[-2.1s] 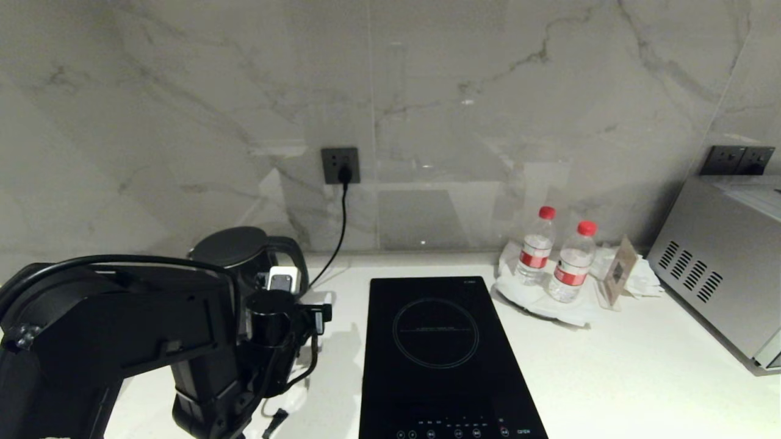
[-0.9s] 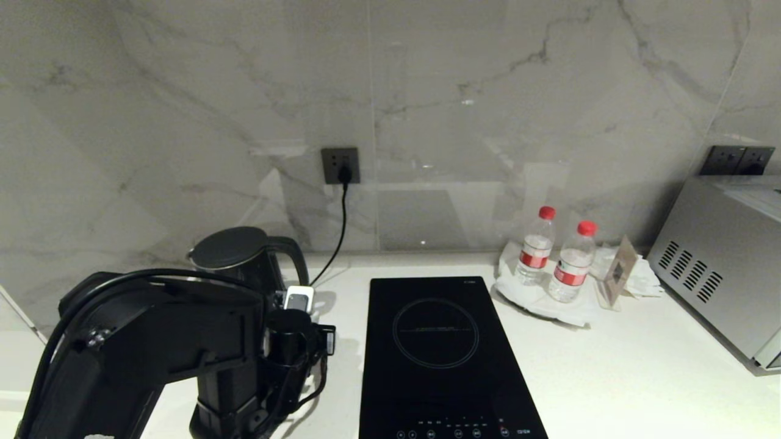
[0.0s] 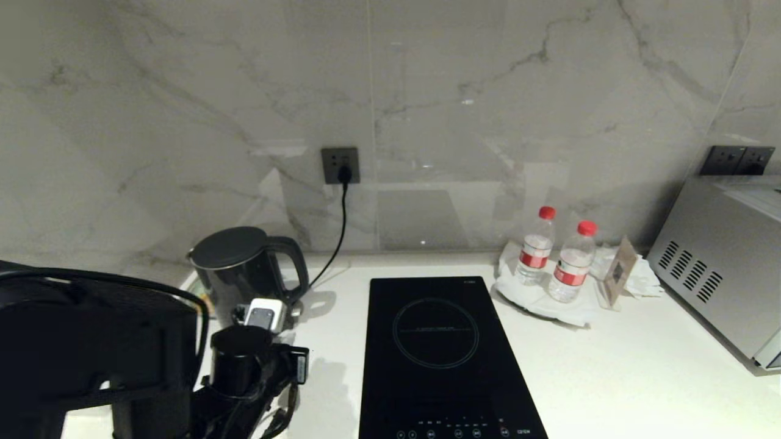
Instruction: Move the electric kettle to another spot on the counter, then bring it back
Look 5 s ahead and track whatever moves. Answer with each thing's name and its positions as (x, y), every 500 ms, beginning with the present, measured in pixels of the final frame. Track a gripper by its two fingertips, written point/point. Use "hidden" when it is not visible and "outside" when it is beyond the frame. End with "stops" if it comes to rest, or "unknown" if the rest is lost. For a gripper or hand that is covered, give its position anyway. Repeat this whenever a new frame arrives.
black electric kettle: (248, 290) (248, 290) (248, 290) (248, 290) (248, 290) (248, 290) (239, 283) (223, 270) (215, 265) stops
robot's left gripper: (302, 329)/(304, 329) (235, 313)/(237, 313) (69, 303)/(73, 303) outside outside outside outside outside outside outside (7, 387)/(10, 389)

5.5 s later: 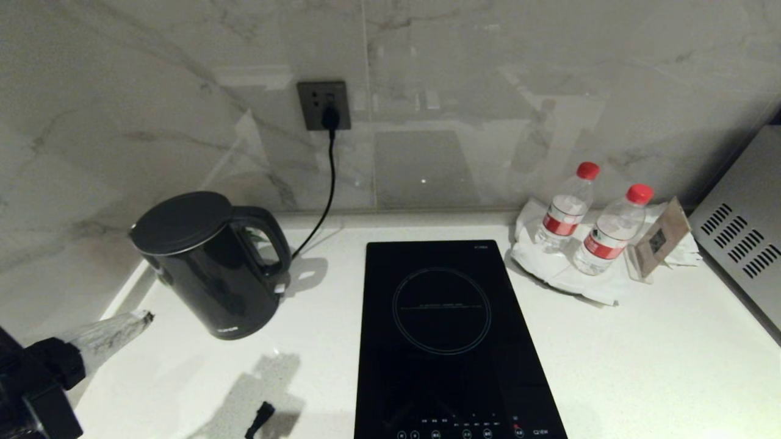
robot's left gripper: (158, 303)/(161, 304) (254, 288)/(257, 288) (297, 301)/(299, 302) (331, 301)/(333, 302) (353, 292)/(355, 292) (340, 279)/(342, 279) (323, 278)/(357, 282) (305, 276)/(351, 280) (296, 277)/(344, 280) (293, 276)/(343, 279) (298, 284)/(350, 288)

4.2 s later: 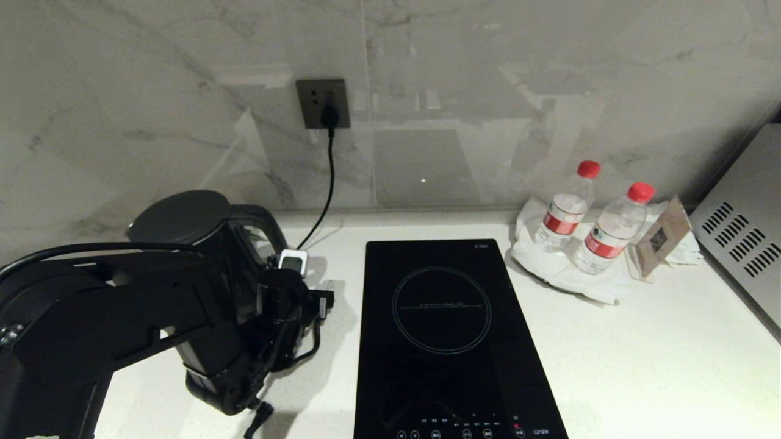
robot's left gripper: (292, 277)/(341, 279) (293, 276)/(344, 279) (300, 290)/(352, 295) (301, 301)/(354, 307) (300, 292)/(352, 295) (298, 286)/(349, 289) (297, 294)/(349, 297) (294, 296)/(351, 302) (292, 271)/(353, 275) (282, 246)/(344, 248) (277, 234)/(337, 235)

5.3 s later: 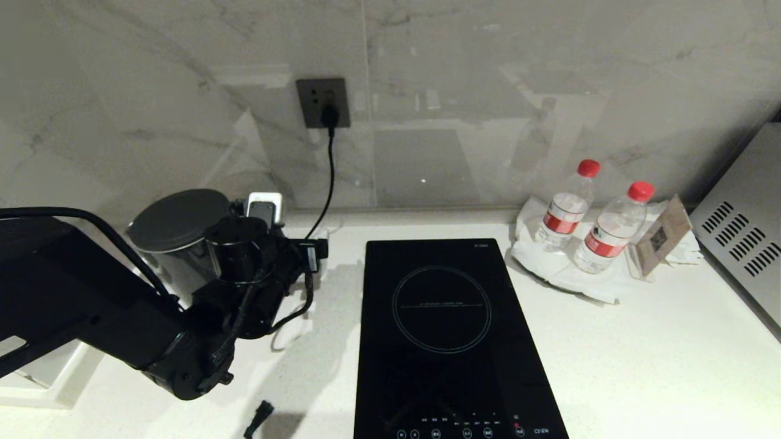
black electric kettle: (212, 263) (212, 263) (212, 263) (215, 261) (220, 256) (215, 253) (204, 235) (191, 228) (172, 249) (153, 270) (143, 282)
robot's left gripper: (279, 224)/(339, 224) (274, 215)/(334, 214) (270, 211)/(330, 209) (280, 210)/(319, 209) (292, 210)/(306, 209) (283, 201)/(297, 201) (274, 183)/(289, 183) (265, 173)/(281, 172) (244, 196)/(261, 196) (227, 206)/(245, 206) (221, 216)/(240, 216)

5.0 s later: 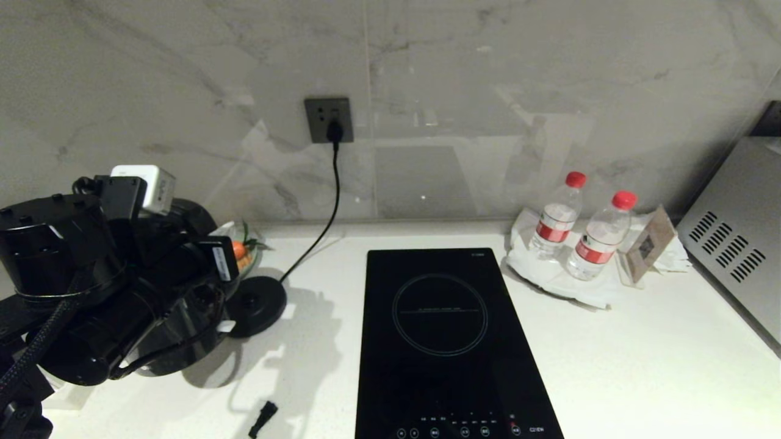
black electric kettle: (143, 282) (133, 299) (126, 312) (121, 331) (113, 349) (104, 362) (100, 366) stops
robot's left gripper: (221, 216)/(240, 216) (219, 227)/(238, 227) (216, 231)/(235, 231) (212, 250)/(231, 250) (203, 264)/(222, 263) (191, 279)/(210, 277) (185, 283)/(204, 281) stops

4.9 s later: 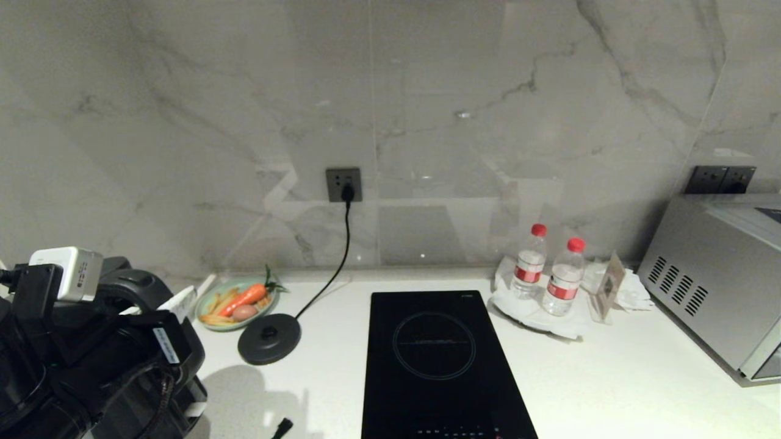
black electric kettle: (99, 368) (99, 366) (99, 368) (98, 364) (99, 364) (119, 355) (146, 341) (195, 316) (223, 301) (237, 293) (238, 295)
robot's left gripper: (182, 283)/(201, 281) (181, 283)/(200, 281) (181, 283)/(200, 282) (180, 282)/(200, 281) (180, 280)/(200, 279) (185, 273)/(204, 272) (217, 257)/(235, 255) (250, 240)/(265, 237) (273, 236)/(286, 234) (286, 232)/(298, 231) (287, 237)/(299, 236)

